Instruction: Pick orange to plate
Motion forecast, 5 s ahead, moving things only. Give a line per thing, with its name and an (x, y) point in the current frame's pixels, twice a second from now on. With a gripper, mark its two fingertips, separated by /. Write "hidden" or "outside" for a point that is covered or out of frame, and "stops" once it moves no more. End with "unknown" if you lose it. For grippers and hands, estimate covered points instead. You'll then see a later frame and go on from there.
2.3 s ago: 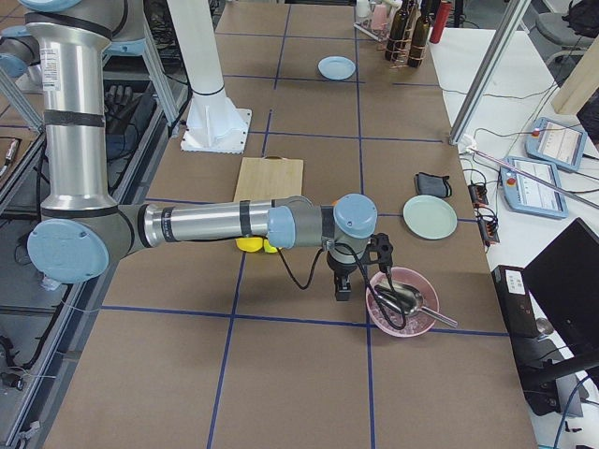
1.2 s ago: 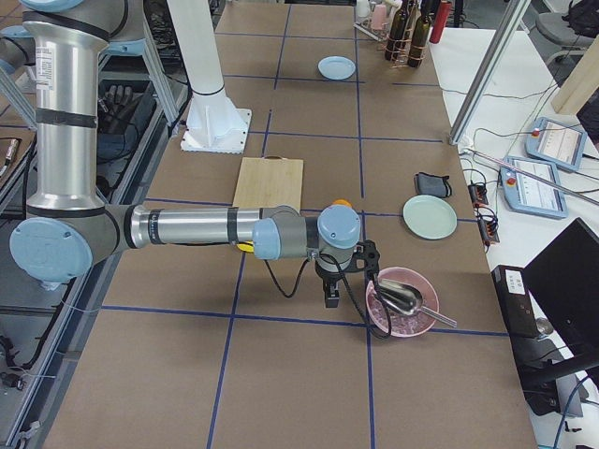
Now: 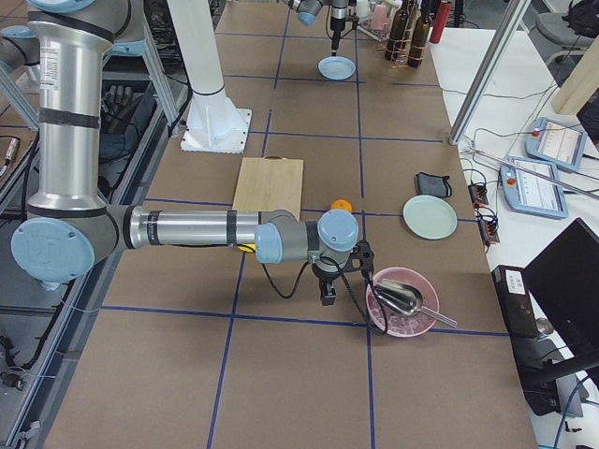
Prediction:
light blue plate: (337, 67) (335, 69) (333, 70) (332, 72) (336, 87) (331, 112) (327, 133) stops
robot's left gripper: (334, 50)/(332, 57) (333, 59)/(330, 65) (332, 63)/(331, 64) (334, 63)/(333, 63) (335, 80)/(335, 80) (324, 115)/(324, 115) (324, 122)/(324, 123) (323, 118)/(324, 121) (323, 114)/(325, 119) stops
robot's right gripper: (321, 267)/(324, 297) (320, 267)/(324, 297) (320, 266)/(323, 297) (319, 266)/(323, 296) (322, 259)/(327, 289) (322, 250)/(328, 280) (327, 239)/(331, 268) (343, 205)/(344, 230) (342, 188)/(342, 209) (338, 192)/(339, 212) (336, 198)/(337, 217)

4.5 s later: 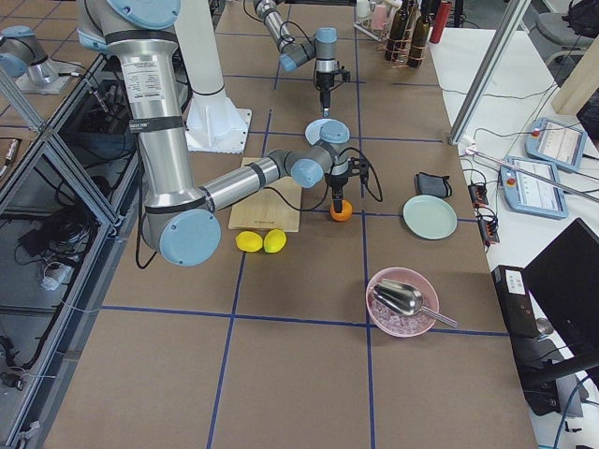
orange fruit: (341, 210) (341, 210) (341, 209) (341, 204) (339, 166) (336, 130) (331, 131) hidden hidden hidden hidden
robot's left gripper: (323, 113)/(324, 118) (323, 112)/(325, 117) (323, 111)/(325, 116) (323, 110)/(325, 115) (323, 98)/(324, 100) (325, 66)/(326, 64) (328, 53)/(328, 50) (328, 53)/(329, 51) (329, 56)/(331, 56) (338, 49)/(336, 53) (348, 4)/(342, 12)
robot's right gripper: (338, 192)/(339, 212) (336, 199)/(337, 217) (336, 203)/(338, 221) (339, 201)/(341, 216) (343, 154)/(342, 168) (334, 125)/(332, 139) (328, 126)/(327, 140) (327, 127)/(326, 141) (328, 117)/(326, 134) (354, 136)/(352, 159) (370, 198)/(375, 226)

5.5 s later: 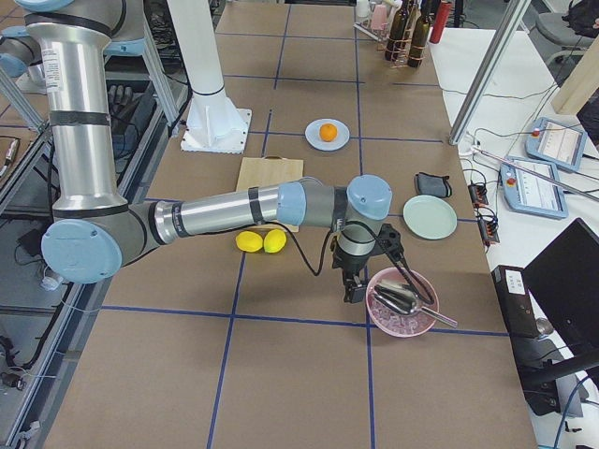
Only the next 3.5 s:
robot's right gripper: (336, 269)/(347, 300) (325, 274)/(336, 305) (327, 271)/(338, 302) (330, 265)/(342, 296) (331, 261)/(344, 291) stops

